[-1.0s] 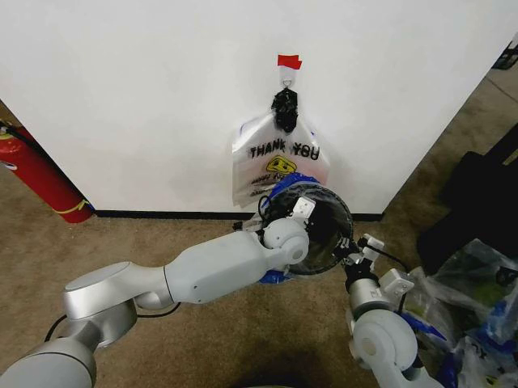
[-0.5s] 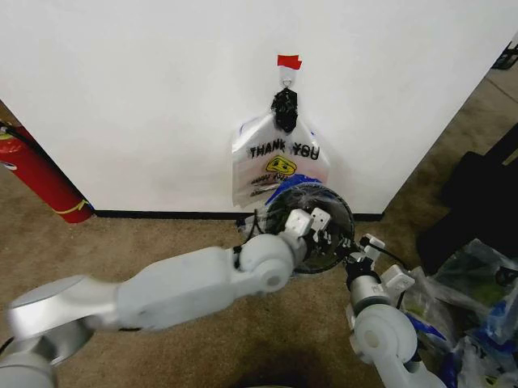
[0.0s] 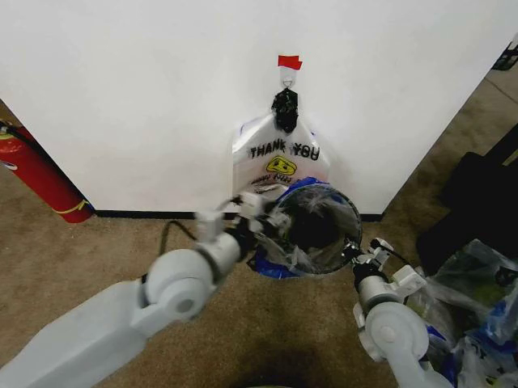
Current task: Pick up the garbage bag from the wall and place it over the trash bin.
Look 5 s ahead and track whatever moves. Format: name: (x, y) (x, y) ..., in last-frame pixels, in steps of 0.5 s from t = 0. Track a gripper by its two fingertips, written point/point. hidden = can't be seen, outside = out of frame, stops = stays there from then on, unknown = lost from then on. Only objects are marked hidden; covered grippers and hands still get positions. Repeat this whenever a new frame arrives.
round trash bin: (314, 231) (326, 226) (323, 226) (321, 227) (319, 227) (316, 228) (312, 230) (314, 229) (312, 228) (313, 242) (282, 260)
clear garbage bag with blue trim: (306, 229) (319, 224) (316, 224) (313, 226) (312, 226) (311, 228) (310, 231) (312, 231) (308, 231) (310, 247) (280, 266)
robot's left gripper: (284, 203)/(299, 207) (229, 233)/(257, 234) (249, 248)/(272, 244) (256, 244)/(266, 240) (258, 245)/(258, 245) (272, 268)/(272, 268) (279, 262)/(280, 262) (270, 264)/(273, 264) (241, 261)/(260, 263) (196, 221)/(229, 224) (136, 229)/(175, 226)
robot's right gripper: (348, 235)/(348, 235) (359, 234)/(359, 234) (353, 236)/(353, 235) (350, 237)/(350, 237) (351, 237)/(351, 237) (348, 237)/(348, 237) (342, 239)/(342, 239) (345, 238)/(344, 238) (343, 238)/(343, 238) (343, 253)/(343, 253) (309, 264)/(309, 264)

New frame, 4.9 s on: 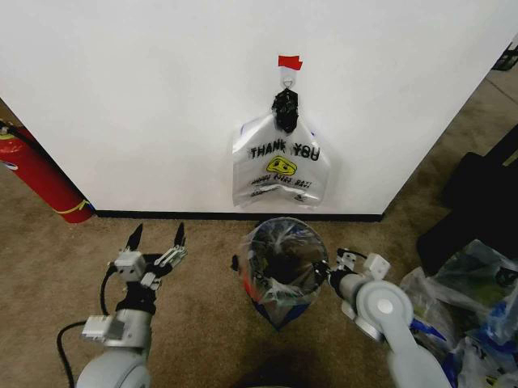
round trash bin: (285, 259) (271, 263) (267, 262) (262, 261) stops
clear garbage bag with blue trim: (282, 266) (270, 268) (265, 267) (260, 266) stops
robot's left gripper: (143, 226)/(180, 224) (140, 230)/(177, 225) (152, 231)/(189, 227) (155, 232)/(192, 229) (158, 233)/(195, 230) (141, 224)/(180, 221) (151, 225)/(192, 226) (150, 229)/(192, 229) stops
robot's right gripper: (315, 264)/(315, 264) (300, 260)/(300, 260) (302, 265)/(296, 261) (306, 265)/(289, 254) (309, 262)/(288, 251) (380, 218)/(343, 215) (419, 240)/(372, 238) (417, 242)/(371, 238) (414, 240)/(367, 238) stops

